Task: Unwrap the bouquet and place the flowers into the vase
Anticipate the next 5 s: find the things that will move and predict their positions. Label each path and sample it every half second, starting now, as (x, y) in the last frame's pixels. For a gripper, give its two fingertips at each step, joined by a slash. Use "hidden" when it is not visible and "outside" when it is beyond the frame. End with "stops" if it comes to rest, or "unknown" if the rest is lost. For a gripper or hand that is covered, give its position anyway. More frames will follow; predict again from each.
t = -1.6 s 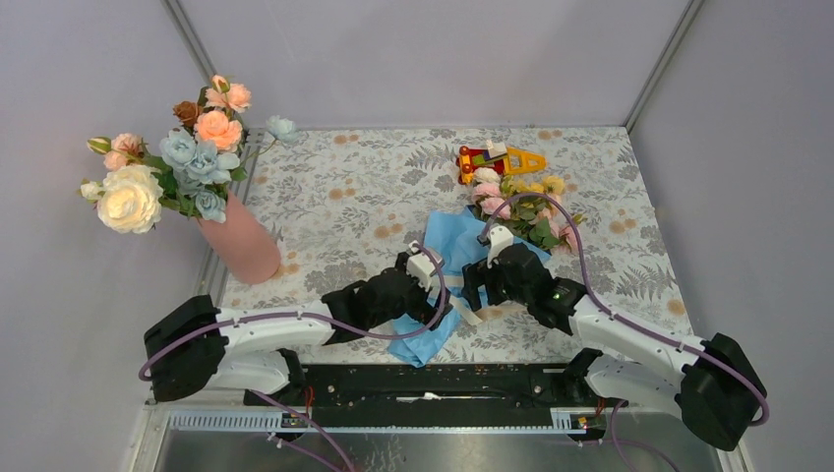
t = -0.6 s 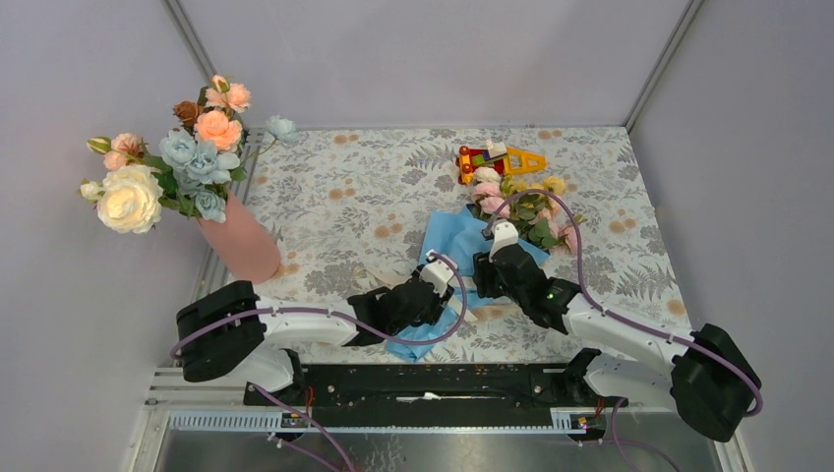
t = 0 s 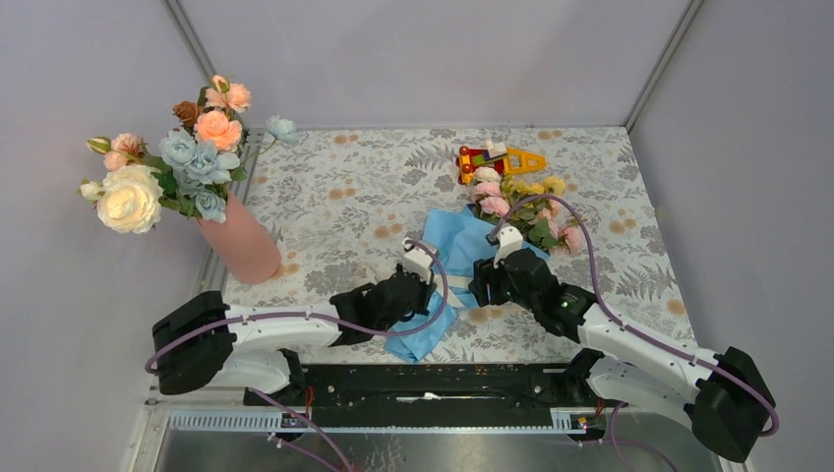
cream ribbon: (456, 291) (427, 285) (398, 279) (430, 280) (463, 281) (484, 301) (489, 306) stops
robot's left gripper: (435, 283)/(435, 283) (375, 239)/(376, 239) (355, 240)/(356, 240) (352, 239)/(352, 239) (340, 226)/(340, 226) (332, 227)/(332, 227) (317, 226)/(340, 222) (349, 231)/(386, 233) (384, 287)/(414, 286) (394, 293)/(422, 293) (415, 284)/(425, 284)
robot's right gripper: (469, 286)/(489, 277) (452, 295)/(474, 279) (447, 288)/(468, 271) (468, 273)/(468, 273) (543, 247)/(543, 247) (644, 276)/(644, 276) (663, 271)/(688, 309) (612, 248)/(643, 279) (527, 264)/(550, 286) (499, 274)/(519, 294) (501, 270)/(512, 283)

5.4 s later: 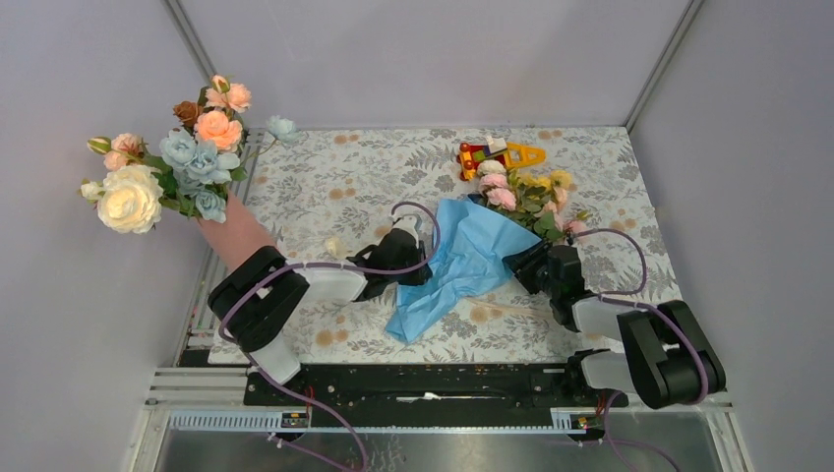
blue wrapping paper: (460, 259) (465, 247) (467, 243) (467, 243) (467, 243) (471, 244) (473, 252) (462, 266) (470, 270) stops
robot's left gripper: (426, 272)/(430, 272) (425, 249)/(432, 249) (402, 222)/(435, 224) (383, 272)/(411, 266) (401, 272)/(411, 268) (422, 277)/(432, 279) (457, 315)/(473, 336) (461, 339)/(477, 369) (456, 346)/(471, 375) (455, 342)/(472, 371) (448, 303)/(471, 326)
robot's right gripper: (504, 258)/(513, 269) (506, 242)/(517, 256) (522, 237)/(543, 256) (527, 255)/(552, 270) (527, 256)/(546, 266) (531, 252)/(550, 261) (523, 245)/(544, 250) (519, 231)/(545, 236) (504, 215)/(532, 216) (474, 261)/(493, 261) (475, 291)/(493, 293)

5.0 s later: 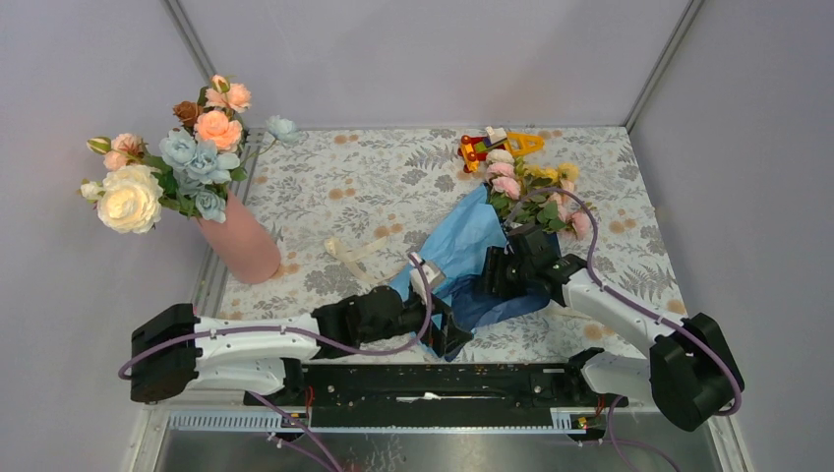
blue wrapping paper: (473, 272) (486, 289) (488, 294) (489, 295) (489, 295) (488, 294) (488, 294) (487, 293) stops
robot's left gripper: (450, 308)/(472, 334) (451, 289)/(478, 299) (459, 287)/(485, 292) (451, 279)/(478, 279) (449, 277)/(476, 278) (452, 266)/(478, 273) (429, 266)/(456, 279) (426, 290)/(441, 298) (427, 297)/(433, 299) (428, 294)/(429, 294) (408, 268)/(408, 268)
robot's right gripper: (475, 290)/(493, 293) (477, 302)/(493, 305) (479, 307)/(494, 310) (481, 312)/(500, 317) (493, 334)/(519, 343) (498, 342)/(528, 352) (504, 301)/(537, 311) (510, 278)/(544, 287) stops

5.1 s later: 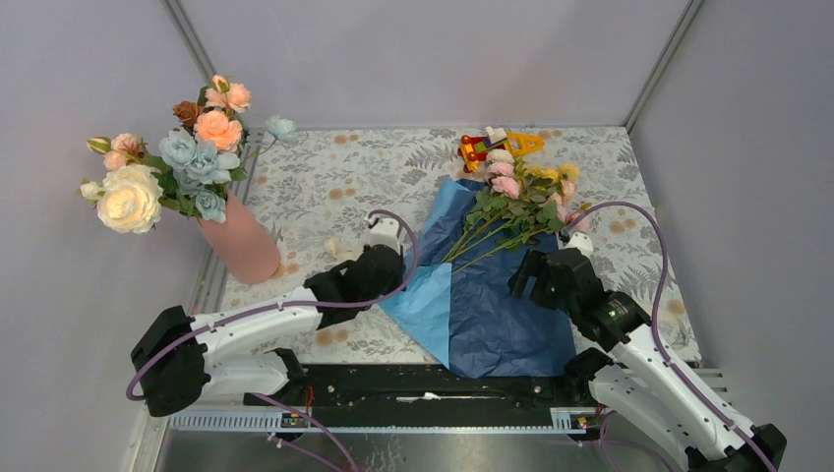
blue wrapping paper: (483, 287) (474, 277) (470, 274) stops
robot's left gripper: (404, 266)/(404, 266) (367, 251)/(367, 251) (346, 237)/(368, 239) (376, 245)/(405, 250) (399, 268)/(424, 272) (399, 270)/(425, 274) (374, 270)/(403, 269) (354, 272)/(385, 268) (363, 244)/(395, 243) (412, 245)/(438, 246) (407, 240)/(434, 239)
robot's right gripper: (510, 281)/(542, 290) (494, 288)/(522, 295) (481, 294)/(501, 299) (450, 311)/(467, 314) (437, 327)/(453, 328) (440, 329)/(441, 329) stops

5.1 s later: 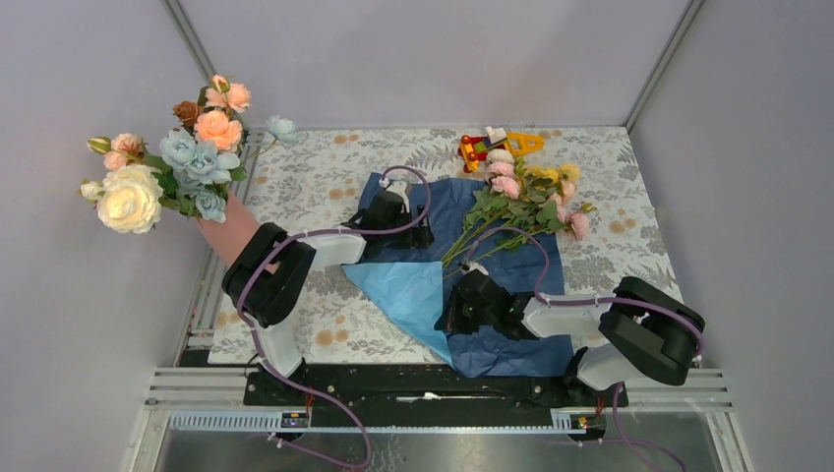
blue wrapping paper: (464, 272) (463, 272) (463, 272) (463, 272) (457, 275) (451, 277) (449, 278) stops
robot's left gripper: (405, 238)/(432, 237) (373, 222)/(401, 216) (367, 214)/(395, 208) (387, 193)/(417, 191) (377, 241)/(406, 239) (382, 283)/(409, 284) (390, 306)/(417, 309) (374, 334)/(401, 335) (359, 341)/(388, 340) (374, 322)/(405, 323) (367, 324)/(397, 321)
robot's right gripper: (436, 326)/(436, 326) (436, 326)/(436, 326) (437, 326)/(437, 326) (436, 320)/(436, 320) (406, 339)/(406, 339) (400, 350)/(408, 341) (415, 339)/(434, 328) (418, 350)/(437, 342) (428, 359)/(446, 352) (445, 347)/(463, 343) (458, 344)/(475, 346)

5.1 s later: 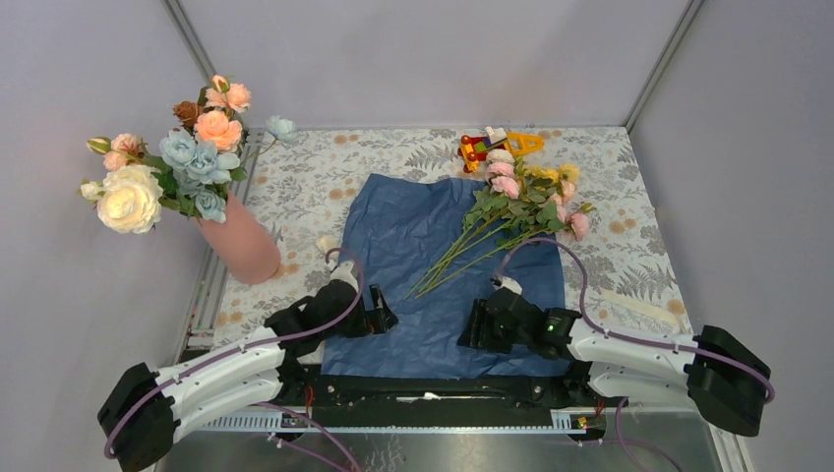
robot's left gripper: (366, 323)/(396, 319) (358, 323)/(388, 317) (357, 300)/(389, 299) (349, 255)/(383, 259) (334, 247)/(371, 254) stops
robot's right gripper: (461, 343)/(479, 346) (491, 340)/(518, 348) (495, 322)/(528, 327) (506, 268)/(532, 277) (501, 227)/(513, 235) (492, 220)/(500, 228) (499, 222)/(506, 231) (502, 225)/(507, 232) (510, 226)/(510, 226) (523, 210)/(523, 210) (503, 211)/(503, 211)

